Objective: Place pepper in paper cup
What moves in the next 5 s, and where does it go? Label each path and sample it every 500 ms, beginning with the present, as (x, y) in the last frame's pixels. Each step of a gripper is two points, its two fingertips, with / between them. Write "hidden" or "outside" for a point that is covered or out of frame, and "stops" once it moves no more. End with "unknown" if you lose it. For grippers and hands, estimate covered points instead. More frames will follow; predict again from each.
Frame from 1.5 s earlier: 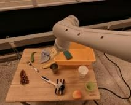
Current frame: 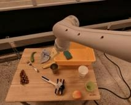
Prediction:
robot's right gripper: (52, 58)/(66, 49) (52, 58)/(66, 49) (51, 57)/(65, 49) (40, 52)/(54, 43) (30, 47)/(43, 40) (21, 49)/(34, 41) (27, 54)/(37, 45) (33, 58)/(43, 49) (25, 57)/(36, 49) (23, 60)/(33, 52) (25, 59)/(35, 52)

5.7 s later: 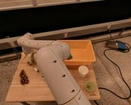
green chili pepper: (33, 57) (33, 57) (33, 57) (33, 57) hidden hidden hidden hidden hidden (32, 52) (33, 53)
robot's right gripper: (23, 59)/(33, 52) (23, 59)/(33, 52) (24, 60)/(35, 54) (26, 59)/(37, 53) (26, 58)/(37, 53) (25, 58)/(37, 53) (26, 59)/(37, 54) (29, 58)/(34, 56) (31, 55)/(32, 55) (31, 53)/(32, 52) (32, 53)/(32, 52)

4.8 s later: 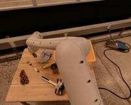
green chili pepper: (32, 52) (35, 54) (40, 56) (48, 58) (54, 59) (59, 60) (61, 60) (62, 60) (70, 60) (76, 61) (79, 62)
robot's right gripper: (31, 53)/(32, 52) (32, 54)/(33, 54) (38, 57)/(38, 56) (45, 59)/(46, 59) (52, 61)/(53, 61) (58, 60)/(59, 60) (59, 60)/(59, 60) (59, 60)/(59, 60) (66, 60)/(67, 60) (76, 59)/(76, 59) (79, 60)/(79, 60)

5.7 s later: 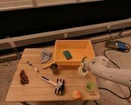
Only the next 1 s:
green chili pepper: (84, 64) (83, 67) (82, 69)
robot's right gripper: (80, 64)/(84, 63) (77, 64)/(88, 63) (75, 64)/(88, 62)

